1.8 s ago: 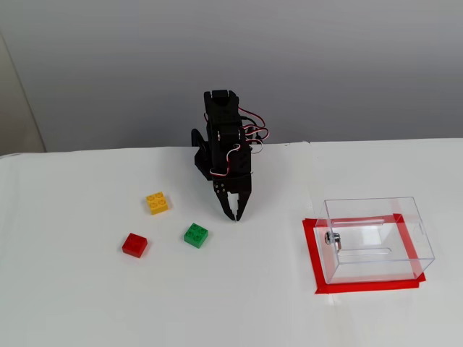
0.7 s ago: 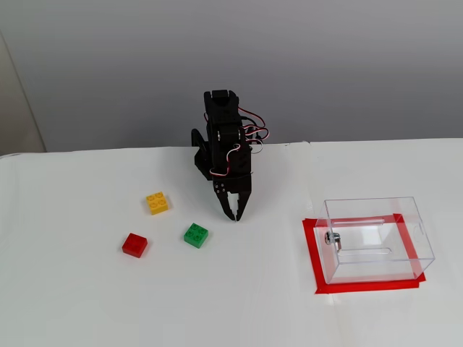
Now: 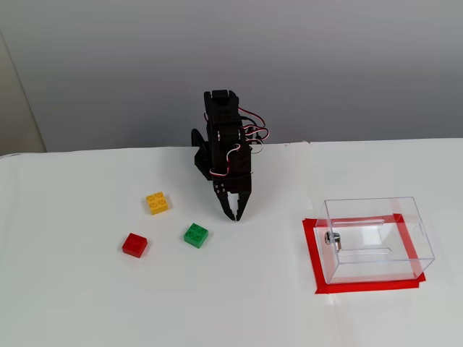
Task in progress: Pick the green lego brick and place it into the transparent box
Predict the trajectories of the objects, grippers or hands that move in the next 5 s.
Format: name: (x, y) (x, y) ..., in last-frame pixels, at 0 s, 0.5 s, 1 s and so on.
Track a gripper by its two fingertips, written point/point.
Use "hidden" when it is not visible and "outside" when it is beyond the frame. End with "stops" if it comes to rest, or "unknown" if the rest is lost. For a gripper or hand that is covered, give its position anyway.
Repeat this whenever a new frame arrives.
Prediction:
black robot gripper: (234, 220)/(238, 220) (234, 220)/(238, 220) (234, 220)/(238, 220) (234, 219)/(238, 219) (229, 213)/(234, 215) (211, 212)/(215, 214) (192, 212)/(206, 219) (177, 214)/(207, 229) (181, 219)/(214, 233) (181, 225)/(213, 239) (182, 225)/(214, 239)

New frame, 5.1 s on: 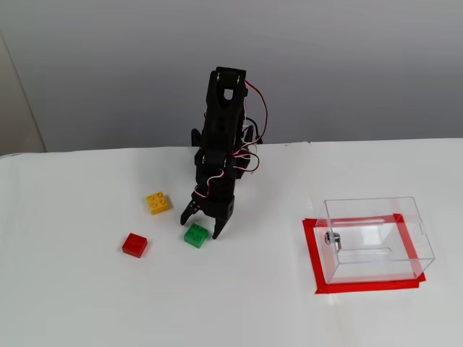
green lego brick: (196, 236) (196, 236) (199, 237) (198, 232) (204, 224) (235, 217) (286, 210) (330, 205) (349, 211) (367, 217) (371, 225)
black robot gripper: (182, 224)/(214, 239) (177, 226)/(208, 242) (186, 232)/(208, 243) (187, 231)/(207, 238) (193, 225)/(216, 229) (222, 222)/(248, 220) (273, 218)/(297, 208) (320, 216)/(338, 200) (339, 222)/(355, 206) (359, 228)/(373, 212) (361, 231)/(377, 211)

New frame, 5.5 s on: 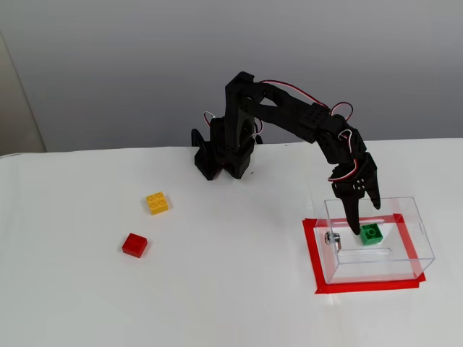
black robot gripper: (357, 234)/(378, 209) (347, 222)/(359, 209) (329, 213)/(334, 209) (277, 213)/(284, 211) (245, 210)/(253, 210) (229, 218)/(236, 218) (219, 233)/(226, 234) (224, 232)/(231, 233) (228, 227)/(235, 228) (227, 220)/(234, 220) (227, 220)/(234, 220)

